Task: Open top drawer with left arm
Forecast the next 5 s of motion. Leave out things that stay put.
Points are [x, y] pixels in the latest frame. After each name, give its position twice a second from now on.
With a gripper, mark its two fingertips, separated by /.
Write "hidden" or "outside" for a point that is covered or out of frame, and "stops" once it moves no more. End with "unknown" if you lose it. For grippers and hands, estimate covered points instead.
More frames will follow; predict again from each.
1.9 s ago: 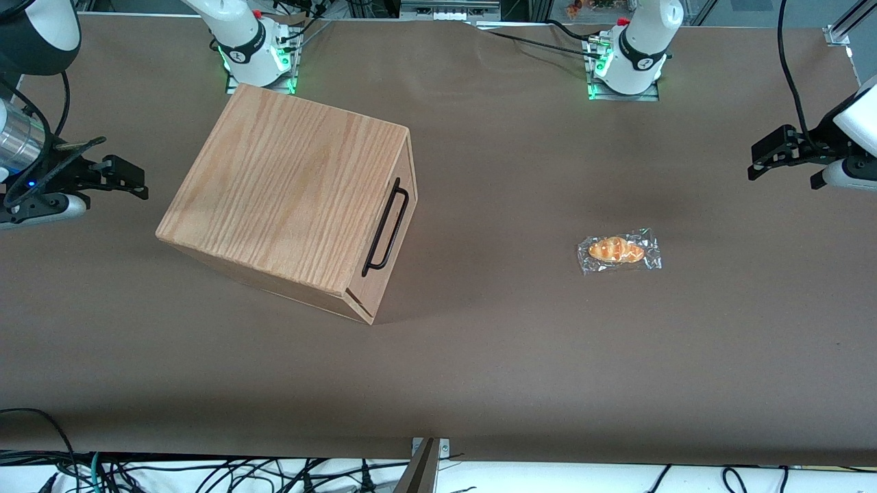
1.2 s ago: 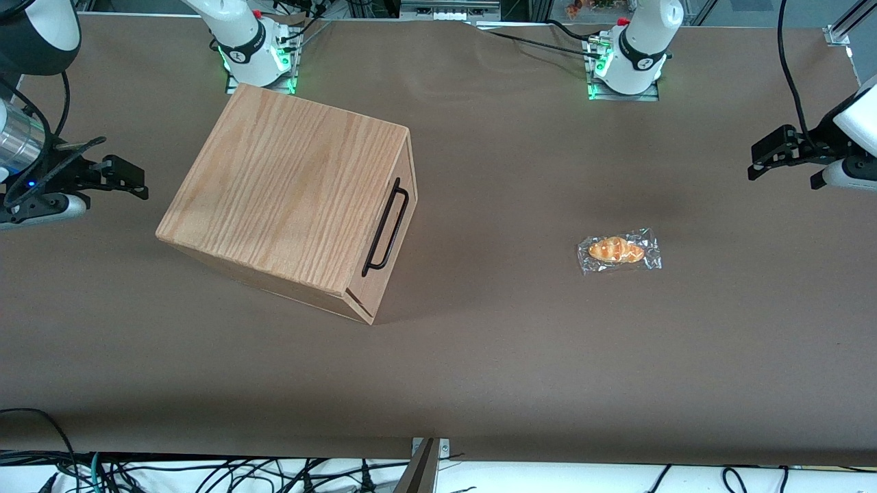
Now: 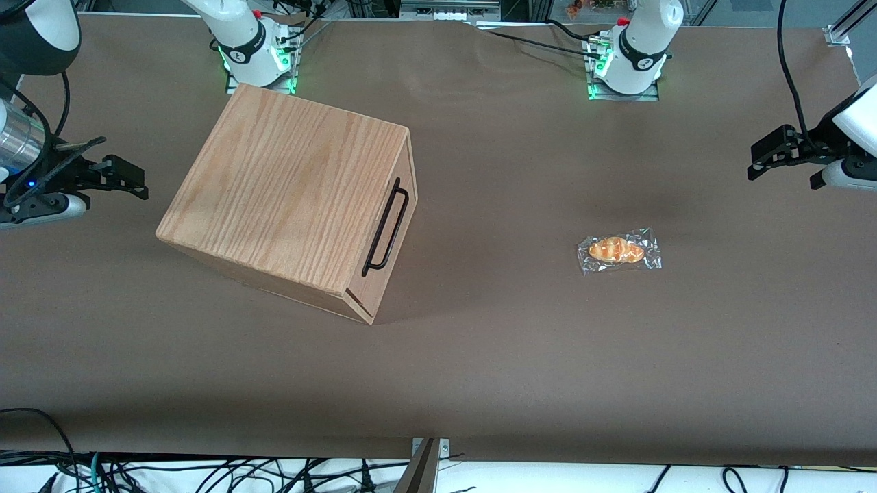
gripper: [752, 175]/[811, 183] [752, 175]/[810, 183] [749, 176]/[808, 184] [706, 187]/[760, 199] [625, 182]/[671, 201] [548, 204]/[586, 225] [468, 206]/[504, 229] [411, 204]/[448, 226] [396, 201]/[432, 222] [399, 207]/[435, 226] [412, 222]/[449, 240]

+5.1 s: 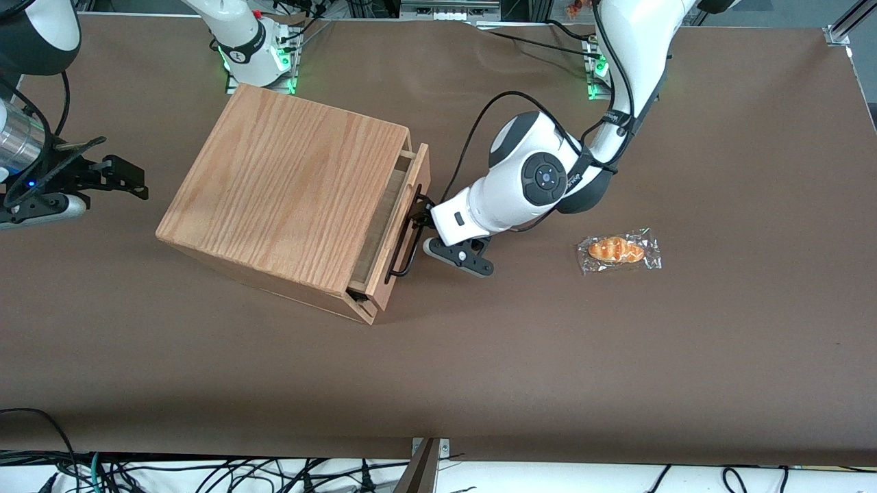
wooden drawer with black handle: [325, 210] [342, 215] [361, 219] [367, 220] stops
gripper: [415, 225]/[452, 242] [428, 238]/[465, 253] [444, 252]/[482, 266] [449, 256]/[487, 269] [454, 260]/[492, 272] [458, 259]/[497, 272] [482, 259]/[521, 270] [541, 258]/[580, 267] [630, 246]/[673, 256] [693, 240]/[741, 247] [743, 206]/[798, 210]

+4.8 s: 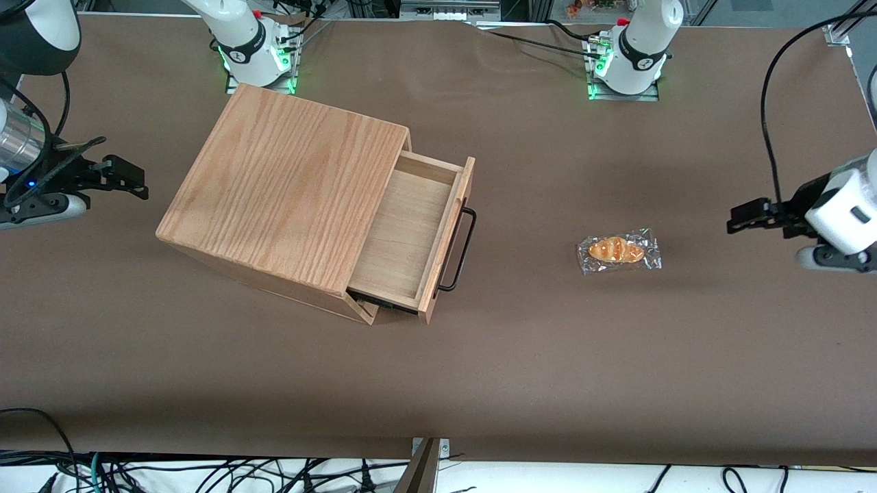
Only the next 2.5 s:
gripper: [730, 229]/[782, 233] [734, 178]/[791, 183] [726, 164]/[784, 171] [728, 168]/[786, 174] stops

